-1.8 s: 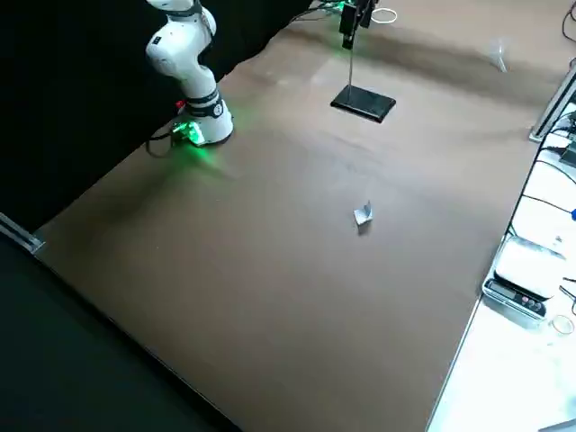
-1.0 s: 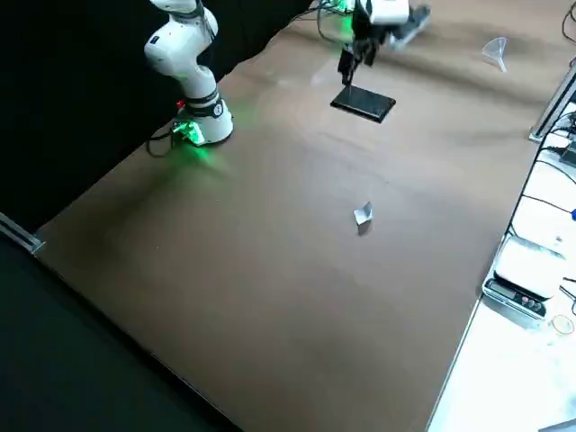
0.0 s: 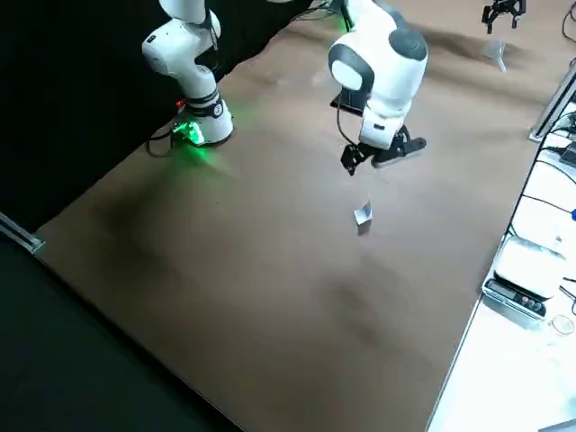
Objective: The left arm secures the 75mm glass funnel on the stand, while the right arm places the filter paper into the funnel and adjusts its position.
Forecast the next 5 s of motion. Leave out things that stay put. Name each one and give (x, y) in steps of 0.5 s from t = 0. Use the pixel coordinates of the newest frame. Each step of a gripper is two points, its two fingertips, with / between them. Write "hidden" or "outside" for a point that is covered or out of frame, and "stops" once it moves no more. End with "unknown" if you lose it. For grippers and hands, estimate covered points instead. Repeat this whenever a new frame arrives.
folded white filter paper: (363, 214) (363, 214) (363, 214) (363, 216) (363, 217) (366, 202) (370, 180) (373, 154) (371, 117) (369, 81) (373, 71)
clear glass funnel: (497, 52) (497, 52) (497, 52) (499, 53) (502, 55) (502, 41) (500, 22) (493, 9) (478, 6) (463, 4) (464, 2)
left gripper: (351, 175)/(357, 162) (356, 195)/(362, 182) (361, 216)/(366, 202) (363, 219)/(367, 209) (365, 219)/(367, 214) (370, 202)/(372, 199) (376, 180)/(378, 177) (379, 153)/(381, 150) (378, 117)/(380, 113) (377, 80)/(379, 76) (381, 70)/(383, 66)
right gripper: (490, 33)/(515, 28) (494, 38)/(515, 33) (498, 43)/(516, 39) (502, 43)/(513, 40) (506, 42)/(511, 41) outside outside outside outside outside outside

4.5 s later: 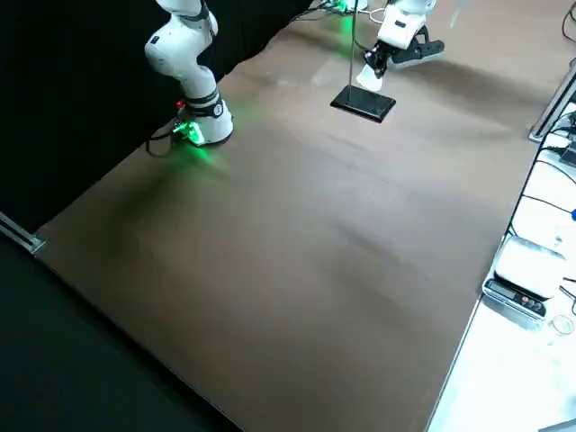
folded white filter paper: (369, 78) (373, 70) (375, 61) (376, 50) (377, 40) (373, 21) (368, 18) (365, 16) (365, 16) (365, 13) (368, 6)
clear glass funnel: (462, 4) (464, 2) hidden hidden hidden hidden hidden hidden hidden (390, 1) (388, 8)
left gripper: (377, 77)/(379, 74) (381, 69)/(383, 66) (383, 60)/(385, 56) (384, 50)/(386, 47) (385, 41)/(387, 37) (380, 23)/(382, 19) (376, 20)/(377, 16) (373, 19)/(374, 15) (373, 19)/(374, 15) (373, 16)/(375, 12) (378, 8)/(379, 4)

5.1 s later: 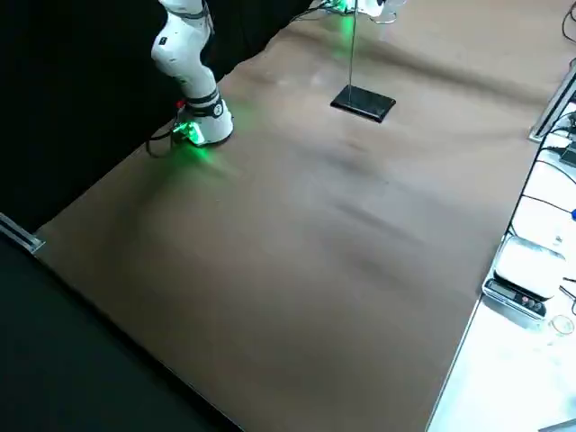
folded white filter paper: (369, 4) (369, 3) (370, 1) (370, 1) (370, 1) (370, 1) (375, 1) (381, 1) (382, 5) (382, 10) (382, 15)
left gripper: (379, 5)/(381, 2) outside outside outside outside outside outside outside outside outside (387, 10)/(391, 9)

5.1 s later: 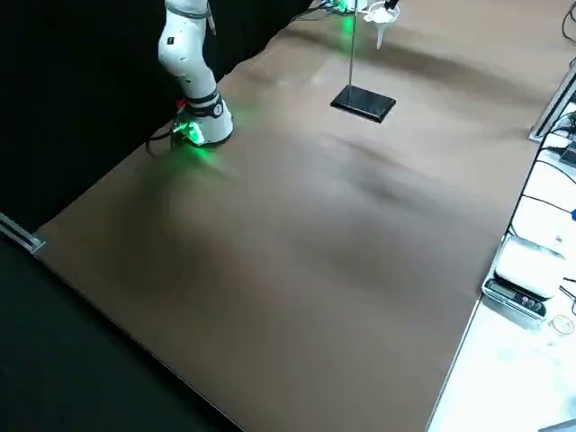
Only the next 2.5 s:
left gripper: (387, 10)/(391, 9) (394, 8)/(399, 6) (401, 7)/(408, 3) (388, 28)/(396, 21) (372, 52)/(380, 42) (357, 75)/(365, 62)

